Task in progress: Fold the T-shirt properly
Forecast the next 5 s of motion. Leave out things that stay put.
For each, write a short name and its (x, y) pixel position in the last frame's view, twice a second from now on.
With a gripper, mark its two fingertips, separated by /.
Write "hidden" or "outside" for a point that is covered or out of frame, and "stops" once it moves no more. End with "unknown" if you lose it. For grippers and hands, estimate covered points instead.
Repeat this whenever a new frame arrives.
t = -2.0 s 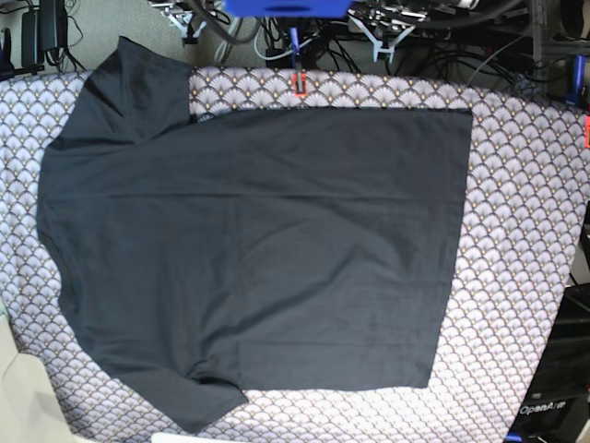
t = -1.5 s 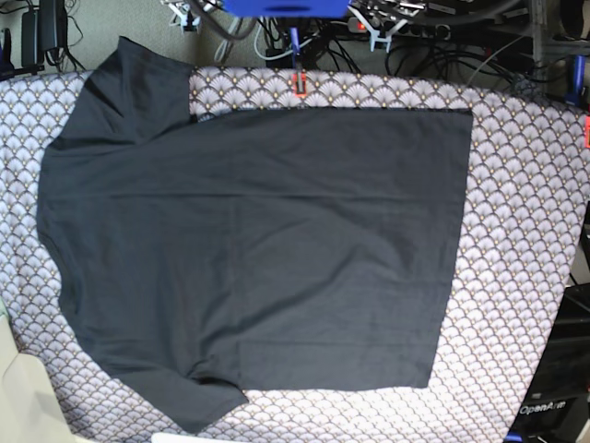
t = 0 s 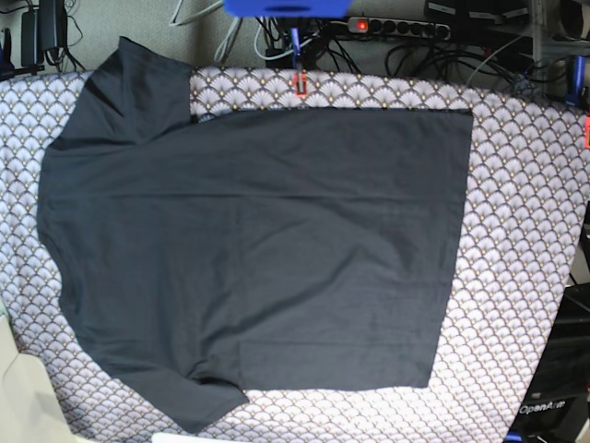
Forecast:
robot's left gripper: outside (416, 2)/(416, 2) (463, 95)/(463, 95) (465, 121)/(465, 121) (474, 144)/(453, 148) (472, 153)/(449, 158) (472, 151)/(449, 156) (472, 151)/(449, 156) (472, 151)/(449, 156) (482, 142)/(460, 148) (476, 129)/(456, 136)
robot's right gripper: outside outside (85, 82)/(82, 82) (98, 89)/(84, 90) (107, 117)/(84, 115) (105, 124)/(84, 121) (87, 117)/(65, 111) (97, 114)/(84, 111) (90, 121)/(88, 121) (81, 132)/(79, 132) (81, 132)/(80, 131)

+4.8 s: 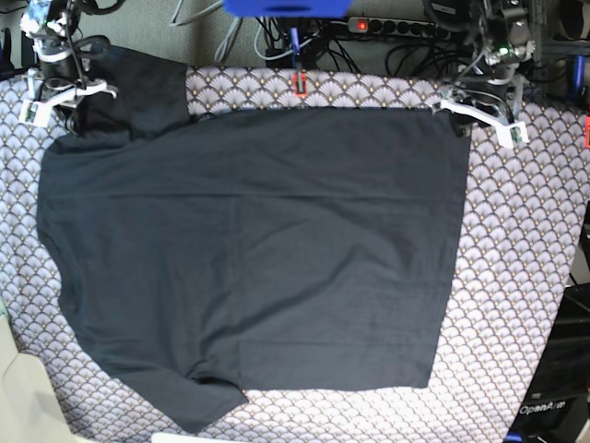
dark grey T-shirt: (243, 239) (243, 239) (243, 240) (240, 257) (238, 278) (239, 290) (240, 296) (240, 300) stops
robot's left gripper: (476, 128)/(456, 134) (467, 134)/(467, 134) (464, 153)/(463, 153) (468, 195)/(468, 195) (465, 240)/(465, 240) (458, 263)/(457, 263) (469, 301)/(469, 301) (450, 311)/(449, 311) (457, 325)/(456, 325) (454, 323)/(454, 323) (459, 308)/(447, 313)
robot's right gripper: (81, 132)/(80, 131) (81, 132)/(80, 131) (76, 148)/(74, 148) (71, 192)/(69, 191) (65, 236)/(64, 236) (70, 269)/(69, 269) (78, 288)/(76, 287) (83, 295)/(81, 295) (81, 307)/(79, 307) (95, 312)/(93, 312) (100, 292)/(86, 292)

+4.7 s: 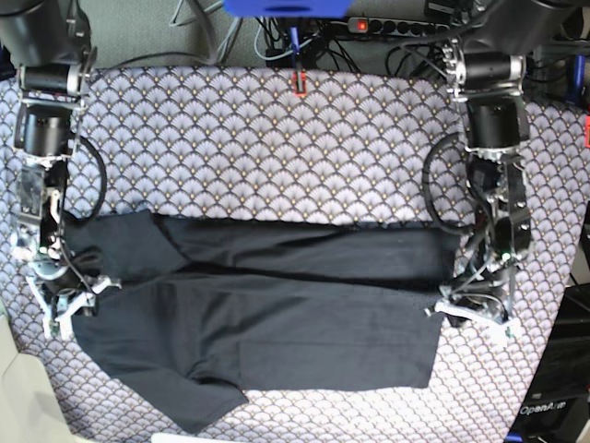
dark grey T-shirt: (242, 304) (242, 304) (242, 304) (242, 304) (242, 304) (242, 304) (241, 304) (241, 304) (240, 303) (241, 298) (249, 274)
robot's left gripper: (460, 320)/(450, 325) (459, 295)/(447, 299) (464, 245)/(451, 249) (478, 241)/(466, 246) (482, 235)/(462, 244) (472, 245)/(449, 256) (465, 237)/(443, 248) (462, 238)/(439, 250) (432, 246)/(426, 248) (436, 234)/(435, 234) (465, 217)/(463, 217)
robot's right gripper: (98, 313)/(84, 312) (94, 275)/(80, 275) (41, 253)/(21, 248) (54, 237)/(34, 231) (51, 232)/(45, 230) (51, 232)/(46, 230) (53, 229)/(48, 228) (53, 229)/(48, 228) (53, 226)/(48, 225) (56, 222)/(53, 221) (74, 182)/(71, 182)

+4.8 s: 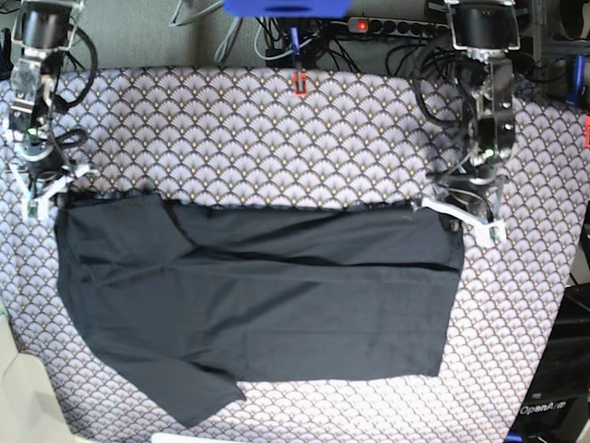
dark grey T-shirt: (244, 292) (255, 247) (258, 219) (256, 205) (255, 199) (246, 194) stops
robot's left gripper: (445, 228)/(444, 228) (474, 185)/(473, 186) (477, 147)/(475, 148) (475, 117)/(473, 118) (490, 117)/(477, 119) (501, 115)/(482, 118) (523, 119)/(505, 122) (522, 110)/(505, 113) (522, 118)/(504, 121) stops
robot's right gripper: (70, 204)/(67, 204) (65, 156)/(61, 156) (63, 119)/(60, 119) (57, 101)/(54, 102) (56, 99)/(49, 99) (28, 95)/(21, 95) (50, 91)/(43, 91) (26, 105)/(18, 104) (37, 122)/(29, 121) (39, 141)/(30, 140) (51, 152)/(42, 151)

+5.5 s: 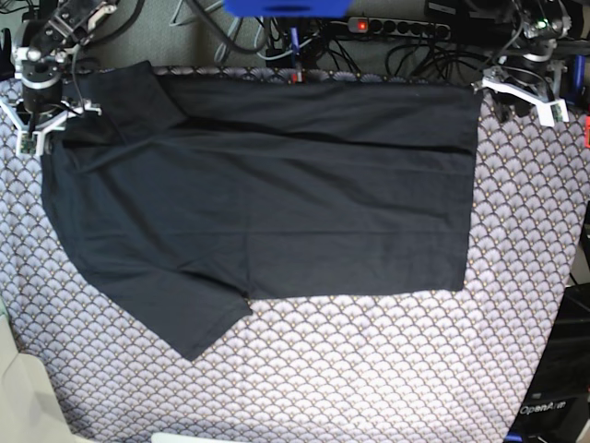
robot's left gripper: (515, 117)/(498, 121) (512, 117)/(495, 121) (508, 127)/(491, 131) (502, 132)/(485, 136) (502, 132)/(485, 137) (503, 133)/(485, 137) (502, 134)/(485, 138) (503, 137)/(485, 141) stops
robot's right gripper: (53, 149)/(44, 149) (53, 156)/(44, 155) (70, 151)/(62, 151) (71, 147)/(63, 147) (79, 143)/(71, 143) (87, 141)/(60, 141) (84, 144)/(57, 144) (84, 143)/(72, 143) (76, 162)/(75, 162) (68, 202)/(67, 202) (80, 185)/(78, 185)

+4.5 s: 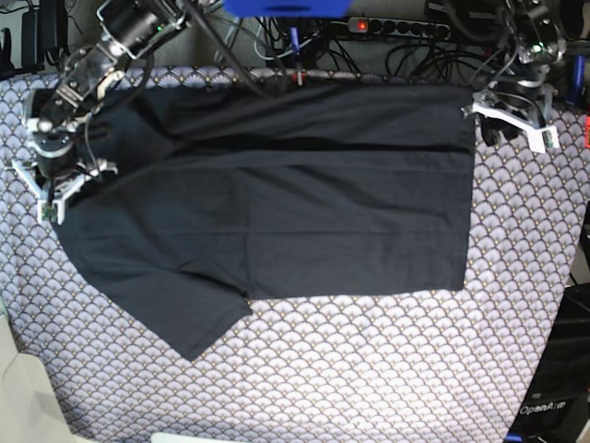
robot's left gripper: (503, 140)/(486, 144) (504, 140)/(486, 144) (518, 161)/(500, 166) (516, 160)/(498, 164) (519, 176)/(501, 180) (528, 270)/(509, 276) (515, 278)/(495, 283) (523, 258)/(502, 262) (518, 259)/(498, 264) (502, 264)/(483, 270) (498, 264)/(480, 269)
robot's right gripper: (68, 202)/(67, 202) (80, 185)/(78, 185) (58, 173)/(57, 173) (58, 181)/(48, 181) (60, 210)/(38, 209) (85, 292)/(65, 292) (92, 299)/(75, 296) (99, 277)/(83, 273) (100, 274)/(98, 273) (83, 277)/(82, 277) (87, 283)/(85, 283)

